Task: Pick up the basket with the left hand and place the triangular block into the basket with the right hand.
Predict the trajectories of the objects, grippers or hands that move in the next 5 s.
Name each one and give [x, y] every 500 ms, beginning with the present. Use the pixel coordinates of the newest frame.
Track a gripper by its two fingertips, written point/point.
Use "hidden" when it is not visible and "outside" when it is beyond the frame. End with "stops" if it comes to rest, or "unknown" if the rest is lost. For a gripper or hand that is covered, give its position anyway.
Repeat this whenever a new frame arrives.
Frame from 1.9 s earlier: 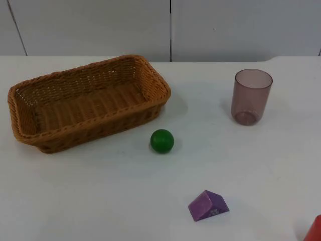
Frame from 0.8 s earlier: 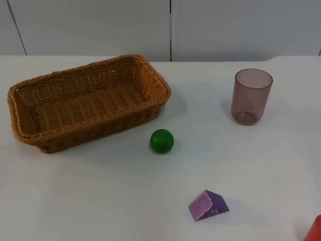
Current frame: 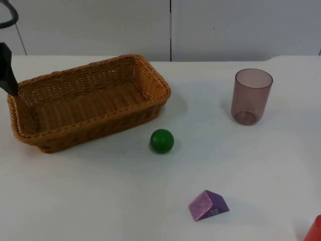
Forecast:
brown wicker basket: [89, 102] [89, 102] [87, 103] [66, 89] [67, 86] [72, 110] [68, 142] stops
left gripper: [16, 95]/[0, 96] [42, 114]/[0, 112] [35, 131]/[8, 131] outside outside outside outside outside outside outside outside
right gripper: outside outside outside outside outside outside outside [249, 224]/[249, 158] [243, 234]/[243, 171] [226, 235]/[225, 176] [215, 222]/[214, 188]

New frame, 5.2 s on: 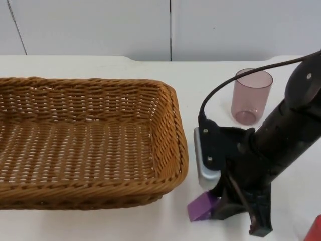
brown wicker basket: [68, 142] [68, 143] [69, 144] [70, 143] [71, 140] [72, 138] [66, 119] [68, 107] [77, 106] stops
purple triangular block: [207, 207] [238, 143] [270, 79] [214, 69] [131, 117] [108, 144] [106, 125] [106, 110] [108, 107] stops
right gripper: [212, 216]/[210, 193] [242, 152]/[242, 133] [273, 87]/[274, 72] [218, 81]/[221, 66] [132, 129]/[136, 112] [95, 109]/[119, 101] outside outside outside outside outside

